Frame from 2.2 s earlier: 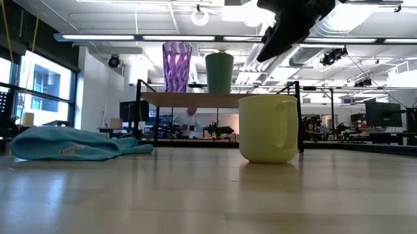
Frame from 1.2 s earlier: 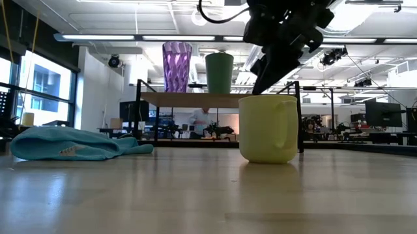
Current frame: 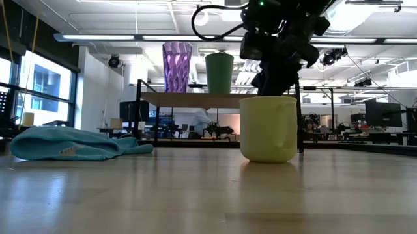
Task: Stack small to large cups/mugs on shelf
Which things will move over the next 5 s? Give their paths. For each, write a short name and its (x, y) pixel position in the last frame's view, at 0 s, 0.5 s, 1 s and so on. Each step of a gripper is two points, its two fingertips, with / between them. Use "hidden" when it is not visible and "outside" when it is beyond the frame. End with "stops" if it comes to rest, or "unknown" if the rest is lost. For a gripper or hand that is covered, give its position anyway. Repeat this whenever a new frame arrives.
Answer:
yellow mug: (268, 129) (270, 129) (272, 129) (278, 118) (279, 99) (280, 81) (280, 63) (280, 63) (270, 51) (266, 47) (265, 53)
robot's right gripper: (260, 110)/(257, 112) (261, 118)/(258, 120) (263, 120)/(261, 122) (268, 122)/(268, 122) (267, 96)/(267, 96) (267, 71)/(267, 71) (271, 65)/(271, 65) (271, 65)/(271, 65) (265, 58)/(265, 58) (262, 36)/(262, 36) (261, 54)/(261, 54)

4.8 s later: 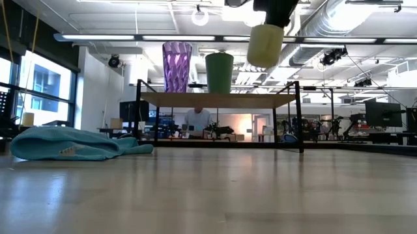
yellow mug: (265, 46) (266, 62) (260, 63) (262, 70) (257, 71) (259, 75) (258, 77) stops
robot's right gripper: (261, 46)/(261, 46) (262, 61)/(262, 61) (256, 63)/(256, 63) (257, 70)/(257, 70) (253, 71)/(253, 71) (254, 74)/(254, 74) (254, 78)/(254, 78) (254, 81)/(254, 81) stops

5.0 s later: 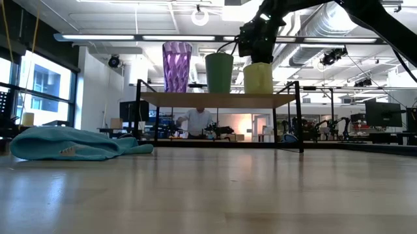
robot's right gripper: (254, 83)/(254, 83) (254, 84)/(254, 85) (254, 84)/(254, 85) (253, 83)/(253, 85) (253, 82)/(253, 85) (255, 81)/(255, 85) (257, 72)/(257, 76) (260, 50)/(260, 55) (266, 6)/(265, 12) outside outside

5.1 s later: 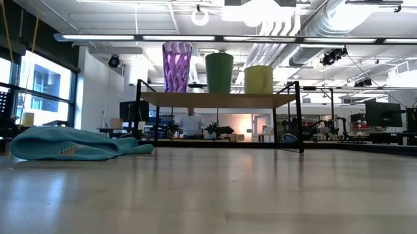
robot's left gripper: outside outside outside outside outside outside outside outside outside (93, 3)/outside (98, 23)/(88, 17)

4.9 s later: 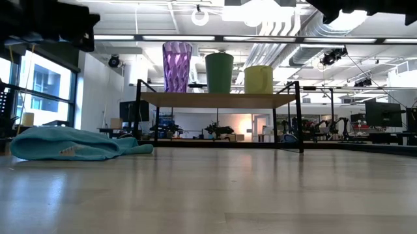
robot's left gripper: (97, 14)/(88, 8) (100, 27)/(91, 22) (98, 30)/(90, 25) (102, 34)/(95, 29) (103, 38)/(96, 33) (103, 37)/(96, 32) (103, 38)/(96, 33) (103, 37)/(96, 32) (103, 37)/(96, 32) (103, 34)/(96, 28) (103, 33)/(95, 28)
robot's right gripper: outside outside outside outside outside/(314, 2) outside outside outside/(329, 7) outside/(333, 7) (342, 11)/(332, 19) (349, 9)/(335, 17)

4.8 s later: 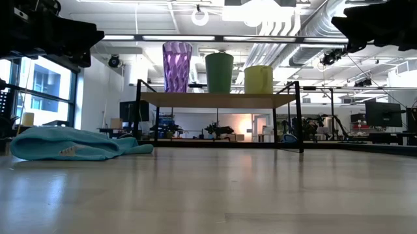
robot's left gripper: (103, 34)/(95, 28) (103, 34)/(95, 28) (103, 33)/(95, 28) (102, 33)/(95, 28) (101, 46)/(93, 41) stops
robot's right gripper: (343, 13)/(332, 21) (345, 16)/(333, 25) (334, 46)/(325, 53) (334, 52)/(325, 57) (334, 55)/(325, 61) stops

